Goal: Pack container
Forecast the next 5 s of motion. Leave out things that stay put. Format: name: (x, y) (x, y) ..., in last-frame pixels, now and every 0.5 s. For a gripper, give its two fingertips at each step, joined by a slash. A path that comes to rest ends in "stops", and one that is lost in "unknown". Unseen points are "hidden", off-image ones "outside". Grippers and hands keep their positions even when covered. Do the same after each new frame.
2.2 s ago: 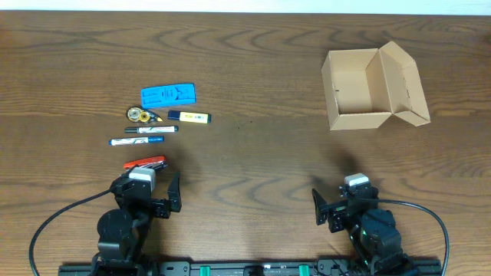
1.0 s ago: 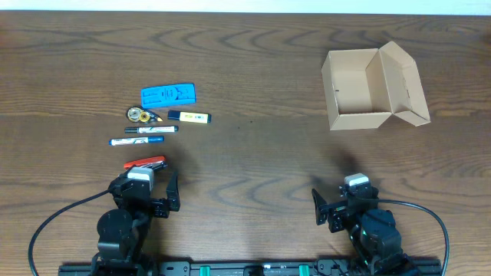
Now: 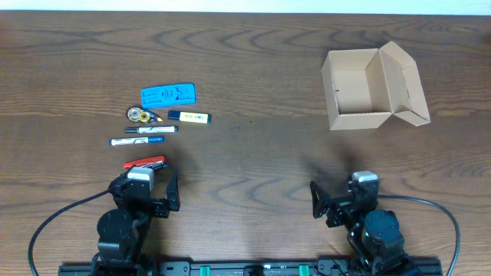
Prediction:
cardboard box: (373, 87) (373, 87) (373, 87) (368, 86) (349, 75) (291, 63) (268, 83) (267, 92) stops
robot's right gripper: (313, 183)/(346, 179) (318, 162)/(345, 166) (354, 107)/(380, 131) (352, 112)/(370, 138) (361, 119)/(361, 119) (320, 95)/(320, 95) (306, 108)/(306, 108) (302, 114)/(306, 114) (294, 115)/(322, 114) (310, 107)/(346, 107) (330, 112)/(348, 114)

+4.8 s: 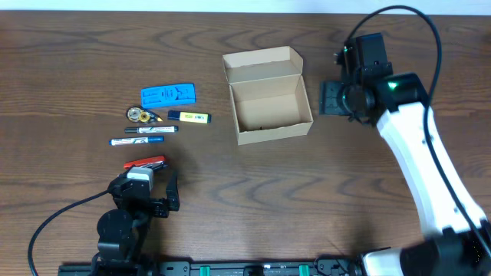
robot's left gripper: (136, 166)/(175, 171) (136, 166)/(175, 171) (136, 166)/(175, 171) (136, 166)/(175, 171) (136, 166)/(175, 171) (145, 166)/(182, 173) (137, 154)/(178, 162) (129, 92)/(174, 100) (138, 82)/(176, 95) (143, 71)/(172, 91) (151, 68)/(174, 91)
robot's right gripper: (323, 101)/(348, 103) (319, 116)/(336, 118) (310, 125)/(329, 126) (328, 107)/(356, 107) (348, 169)/(382, 166) (341, 217)/(384, 213) (330, 202)/(370, 194) (334, 208)/(376, 199) stops

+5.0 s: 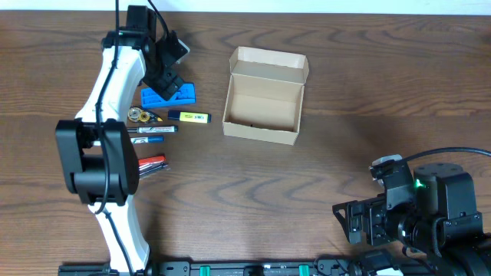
blue plastic eraser: (168, 95) (168, 95) (175, 88) (186, 77) (197, 66) (230, 85) (258, 110) (259, 112) (254, 113) (254, 118) (255, 119)
robot's left gripper: (151, 68)/(174, 91) (156, 81)/(176, 103) (159, 85)/(177, 105) (160, 89)/(171, 99) (174, 54)/(188, 65) (234, 81)/(244, 98) (256, 93)/(257, 110) (261, 97)/(259, 113) (254, 102)/(253, 118) (253, 99)/(251, 122) (240, 74)/(245, 101)

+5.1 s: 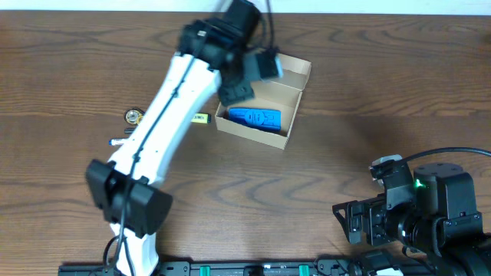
robot's left gripper: (231, 69)/(238, 94) (178, 72)/(187, 78) (200, 97)/(200, 97) (213, 102)/(213, 102) (218, 108)/(218, 108) (219, 112)/(220, 112) (221, 115)/(221, 115) (172, 85)/(172, 85) (134, 105)/(135, 105) (139, 116)/(140, 116) (144, 142)/(145, 142)

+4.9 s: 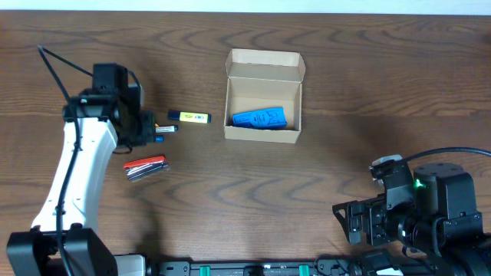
red stapler: (146, 168) (146, 168) (146, 168) (146, 168) (146, 164) (146, 156) (145, 132) (170, 101) (198, 81) hidden hidden
robot's left gripper: (143, 136)/(144, 136) (134, 160)/(153, 152) (132, 182)/(147, 150) (145, 174)/(147, 141) (151, 170)/(151, 156) (153, 165)/(153, 160) (150, 152)/(153, 147) (167, 97)/(173, 97) (221, 81)/(226, 85) (244, 84)/(244, 90) (247, 91)/(246, 97)

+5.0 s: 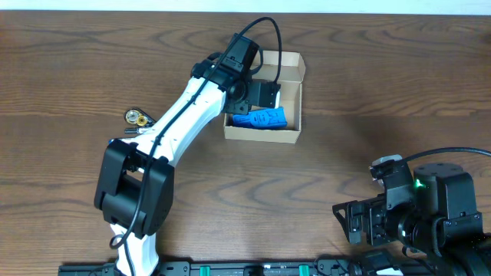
robot's left gripper: (246, 92)/(246, 97) (249, 94)/(248, 100) (250, 82)/(247, 107) (256, 82)/(257, 110) (173, 64)/(200, 85) (114, 91)/(148, 83) (123, 106)/(149, 96) (120, 114)/(143, 103) (128, 125)/(149, 113) (133, 122)/(146, 115) (132, 119)/(144, 111)

